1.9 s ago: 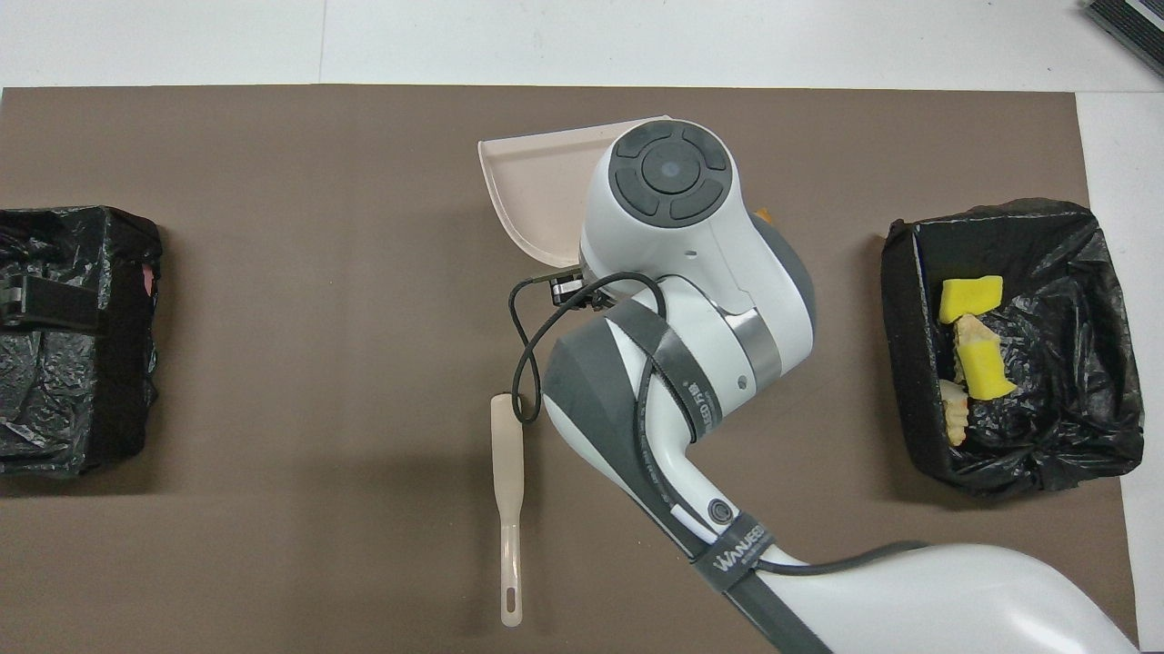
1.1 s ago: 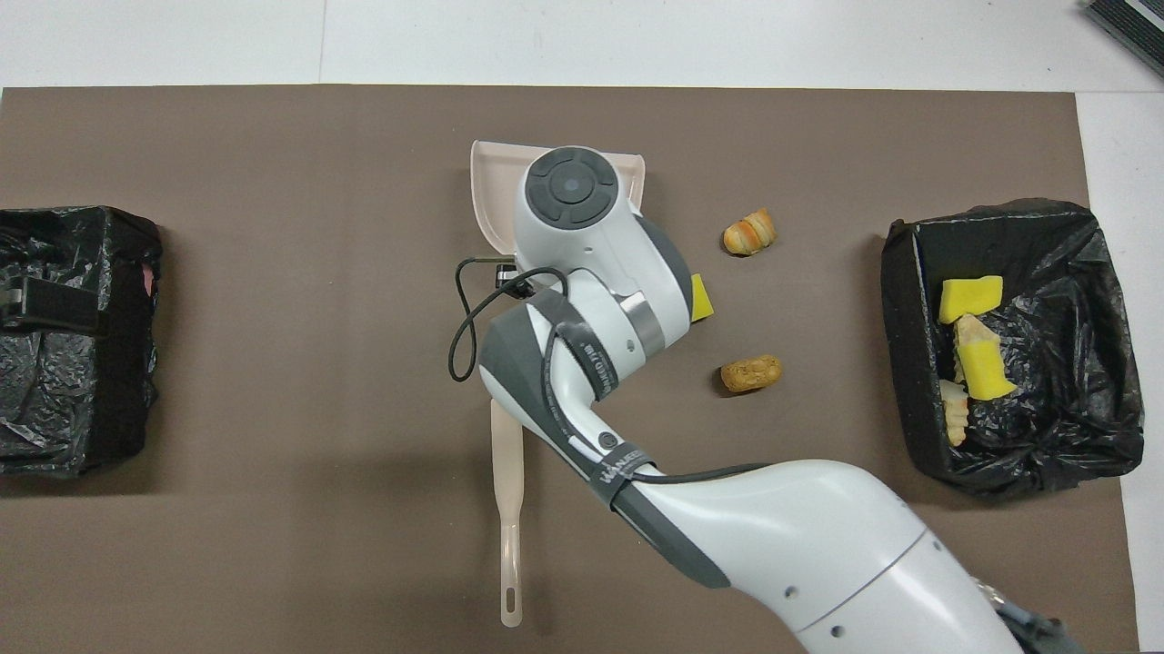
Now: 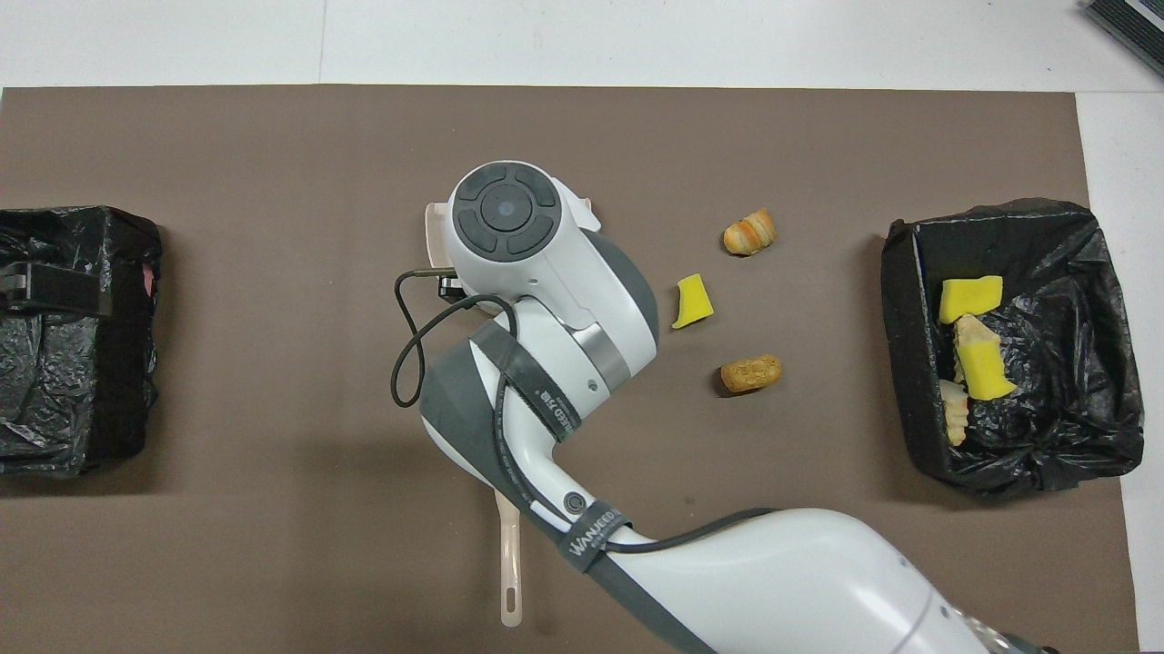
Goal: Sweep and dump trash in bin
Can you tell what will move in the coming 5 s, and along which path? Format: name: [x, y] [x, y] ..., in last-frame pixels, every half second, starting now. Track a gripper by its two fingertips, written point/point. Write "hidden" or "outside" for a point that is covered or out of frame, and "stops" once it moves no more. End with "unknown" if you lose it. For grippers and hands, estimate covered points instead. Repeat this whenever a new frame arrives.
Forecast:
beige dustpan: [509, 280] [509, 280] [509, 280] [509, 280] [509, 280] [477, 270] [394, 245] [331, 229] [302, 230] [294, 228] [315, 219]
robot's left gripper: [113, 264]/[11, 271] [257, 212]/[171, 212] [484, 261]/[410, 260] [532, 320]/[464, 313] [541, 343]/[475, 335] [506, 340]/[484, 339] [389, 296]/[364, 294] [255, 301]/[231, 294] [228, 298]/[208, 287] [230, 297]/[209, 285] [248, 290]/[229, 277]
robot's right gripper: [607, 278]/[534, 269] [771, 328]/[676, 307] [874, 354]/[776, 335] [897, 345]/[801, 328] [897, 345]/[802, 327] [887, 345]/[794, 328] [819, 370]/[746, 363] [662, 484]/[595, 481] [557, 544]/[498, 542] [534, 545]/[480, 543] [524, 553]/[491, 553]

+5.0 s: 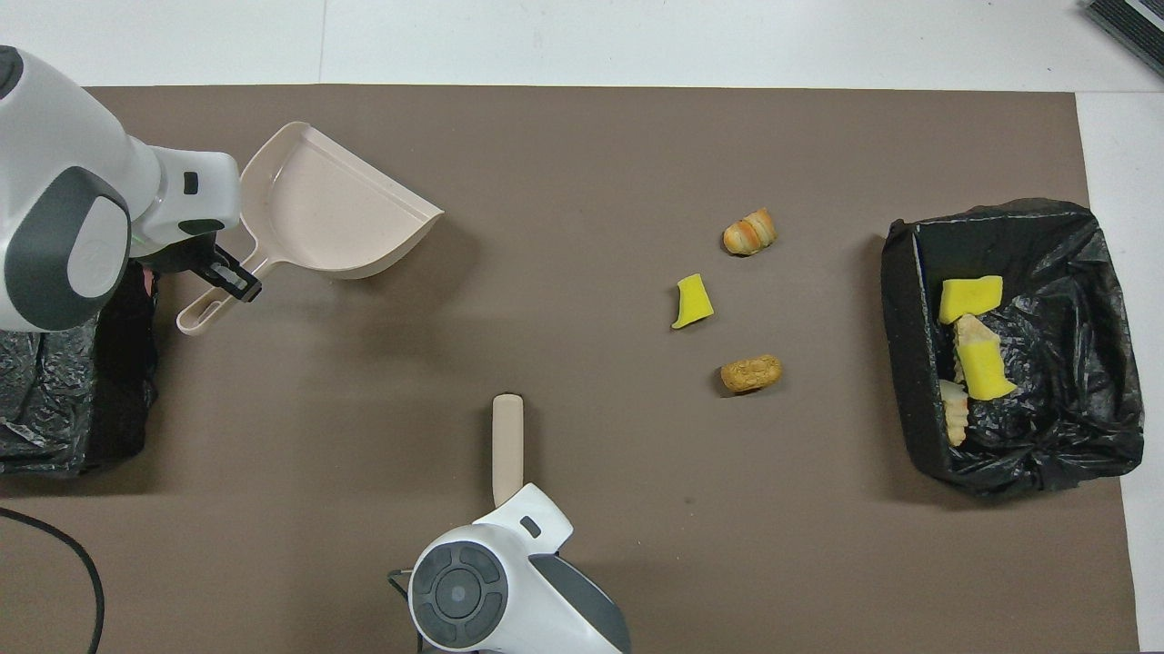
beige dustpan: [318, 218] [334, 234] [344, 252] [359, 274] [401, 295] [439, 310] [495, 332] [520, 343] [540, 356] stops
beige hand brush: [507, 505] [509, 508] [511, 500] [555, 434] [596, 397] [615, 381] hidden hidden [756, 391] [703, 394] [638, 432]
yellow sponge piece: [691, 302] [691, 302] [691, 302] [691, 302] [691, 302] [691, 302] [691, 302] [691, 302] [683, 300] [650, 297] [618, 322]
brown oval bread roll: [749, 374] [749, 374] [749, 374] [749, 374] [749, 374] [749, 374] hidden hidden [729, 356] hidden hidden
robot's left gripper: [249, 291]/[230, 276] [251, 308]/[238, 290] [247, 314]/[238, 293] [289, 324]/[281, 302] [327, 343]/[321, 320] [401, 370]/[394, 348] [450, 395]/[441, 374] [462, 402]/[452, 381] stops
robot's right gripper: [522, 555]/[492, 554] [518, 557]/[499, 557] [540, 501]/[521, 498] [562, 474]/[543, 470] [622, 428]/[603, 423] [716, 428]/[696, 423] [781, 424]/[761, 420] [791, 439]/[772, 436] [735, 428]/[716, 426] [642, 446]/[624, 444] [595, 497]/[576, 497]

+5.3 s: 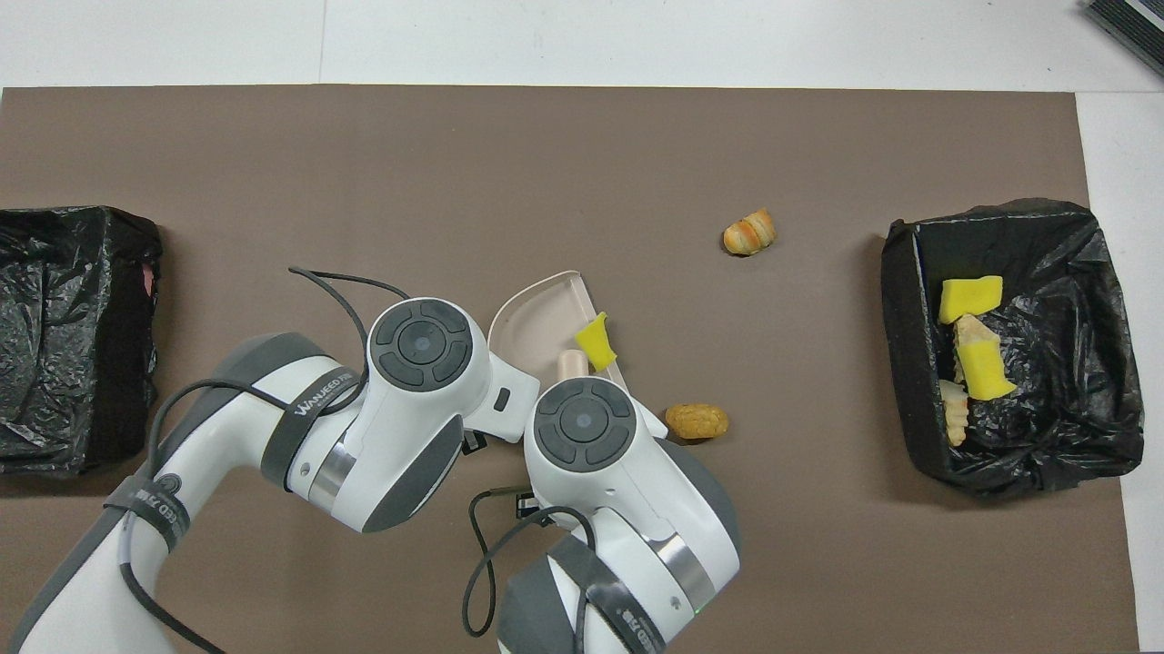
beige hand brush: [587, 463] [693, 454] [756, 455] [710, 467] [621, 475] [640, 450] [738, 376] [804, 296] [838, 238] [787, 268] [689, 319]
yellow sponge piece: [595, 342] [567, 363] [550, 380] [546, 386] [537, 371] [525, 347] [524, 347] [521, 341] [516, 331] stops
brown oval bread roll: [695, 421] hidden hidden [663, 419] [578, 406] [518, 379] stops
robot's right gripper: [598, 541]/[578, 542] [719, 527]/[698, 530] [790, 497]/[770, 499] [718, 511]/[699, 512] [607, 534]/[589, 535] [640, 523]/[621, 523] [783, 397]/[764, 401] [882, 283]/[865, 292] [861, 285]/[846, 295] [787, 325]/[772, 335] [708, 364]/[693, 373]

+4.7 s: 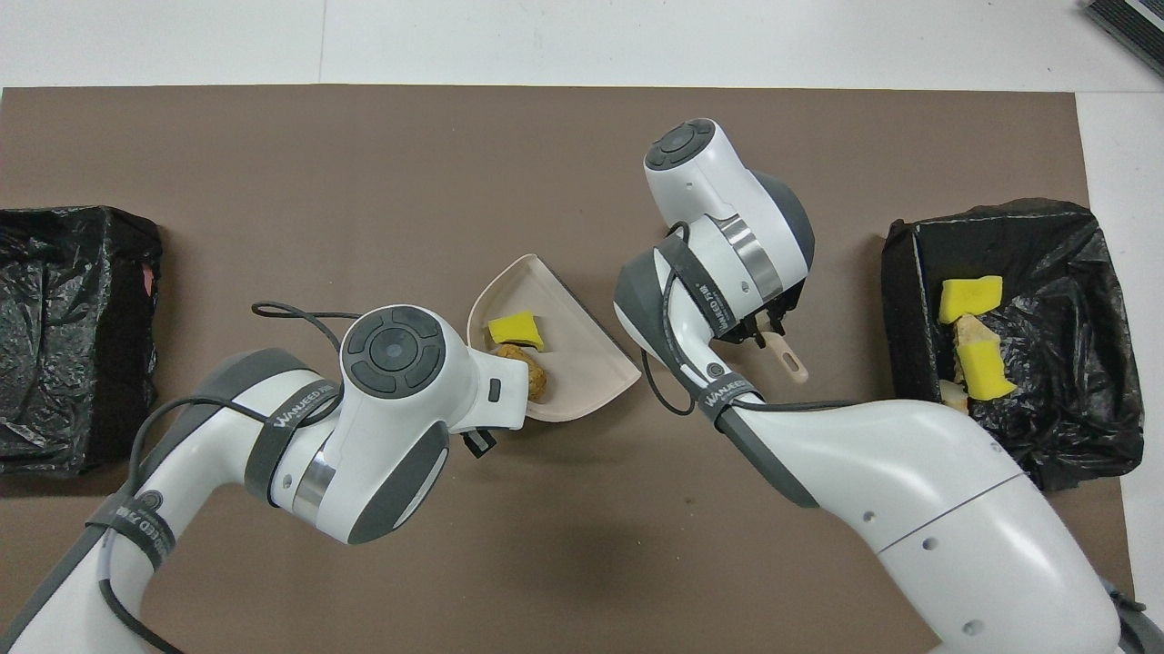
beige dustpan: [533, 356] [533, 356] [533, 356] [533, 356] [387, 274] [227, 244] [118, 255] [14, 292] hidden hidden hidden
beige hand brush: [744, 291] [657, 336] [633, 354] [640, 360] hidden [542, 503] [529, 518] [521, 533] [522, 530] [524, 525] [531, 525]
yellow sponge piece: [516, 331] [516, 331] [504, 332] [502, 332] [355, 252] [192, 221] hidden hidden hidden hidden hidden
striped toy croissant: hidden hidden hidden [542, 343] [405, 261] [251, 227] hidden hidden hidden [80, 351] [80, 351]
brown oval bread roll: [520, 371] [520, 371] [522, 381] [520, 381] [375, 301] [217, 272] hidden hidden hidden [42, 409] [42, 409]
robot's left gripper: [464, 420]/[450, 402] [464, 421]/[450, 403] [464, 421]/[449, 403] [449, 413]/[433, 396] [310, 352]/[290, 337] [133, 330]/[109, 317] outside outside outside outside outside
robot's right gripper: [752, 342]/[737, 351] [688, 376]/[672, 384] [665, 411]/[649, 420] [699, 438]/[680, 445] [611, 519]/[592, 521] [537, 570]/[517, 569] [529, 592]/[510, 592] [534, 589]/[516, 589] [536, 586]/[517, 586] [534, 581]/[515, 581] [542, 568]/[511, 567]

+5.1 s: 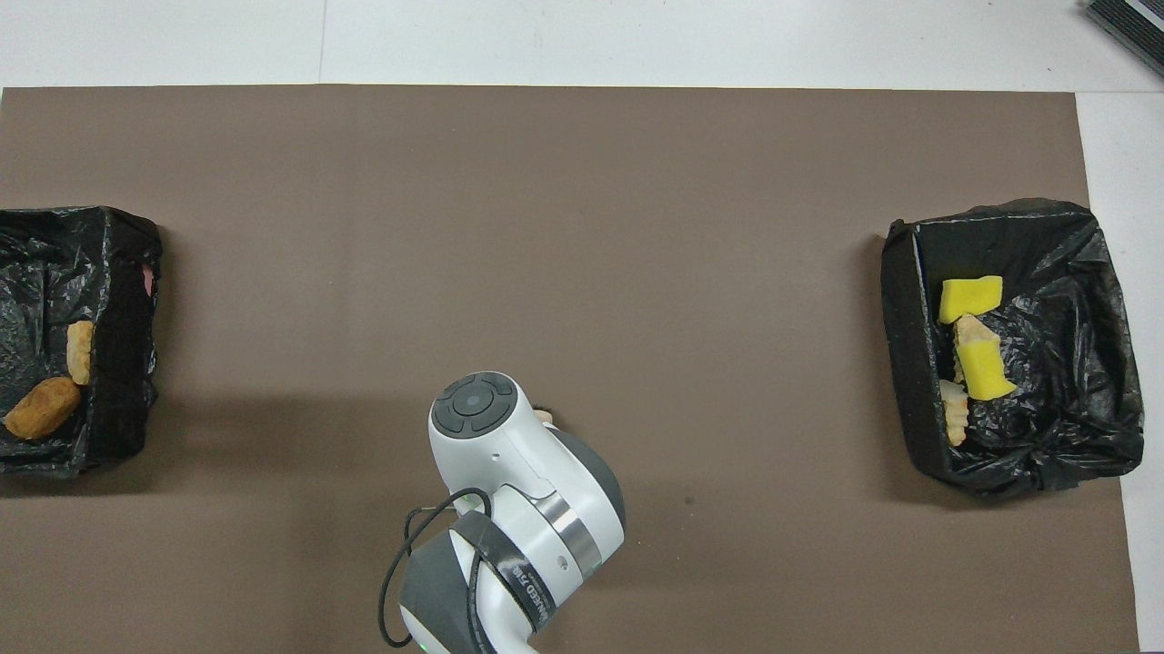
beige dustpan: hidden hidden hidden hidden hidden hidden hidden hidden [58, 290] [217, 236] [385, 201]
robot's left gripper: outside outside outside outside outside outside outside outside outside [120, 309]/[94, 287] [383, 295]/[355, 289]
robot's right gripper: [542, 565]/[510, 564] [632, 526]/[578, 514] [885, 421]/[790, 387] [1026, 363]/[917, 350] [1076, 335]/[964, 336] [1087, 323]/[974, 325] stops

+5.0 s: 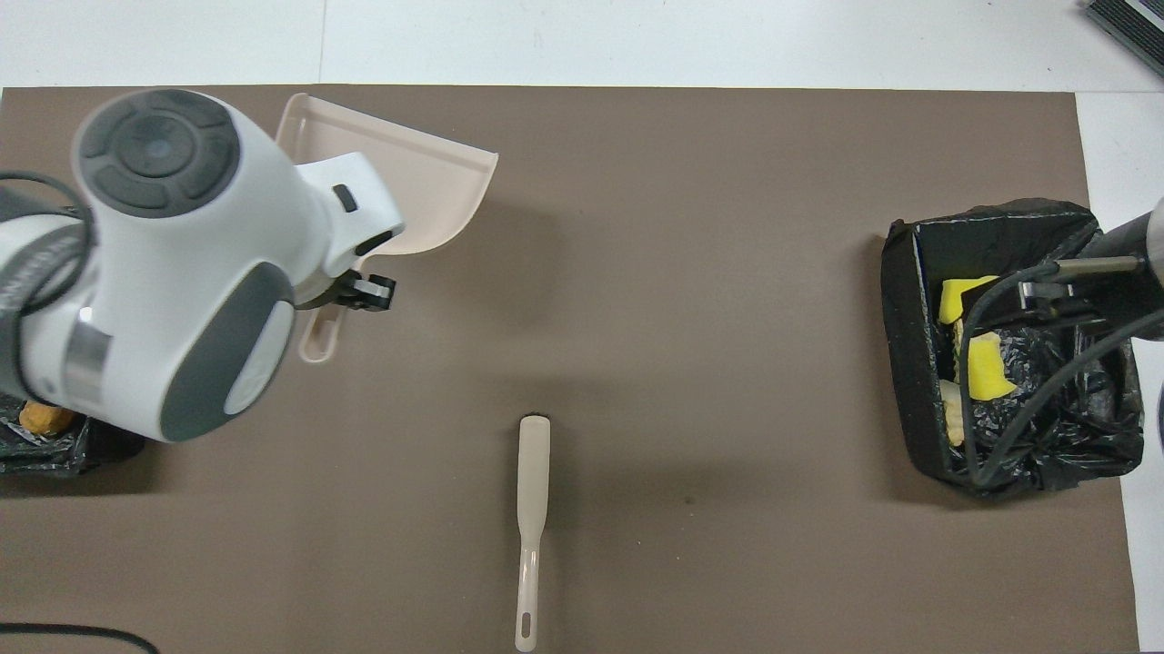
beige dustpan: [378, 200] [505, 227] [565, 270] [566, 278] [567, 291] stops
robot's left gripper: [370, 296]/[342, 289] [519, 309]/[495, 308] [555, 346]/[532, 343] [562, 359]/[539, 356] [531, 320]/[462, 322] [370, 282]/[297, 287] [267, 285]/[187, 292] [204, 297]/[120, 302] [108, 326]/[16, 331] [46, 323]/outside [113, 329]/[6, 332]

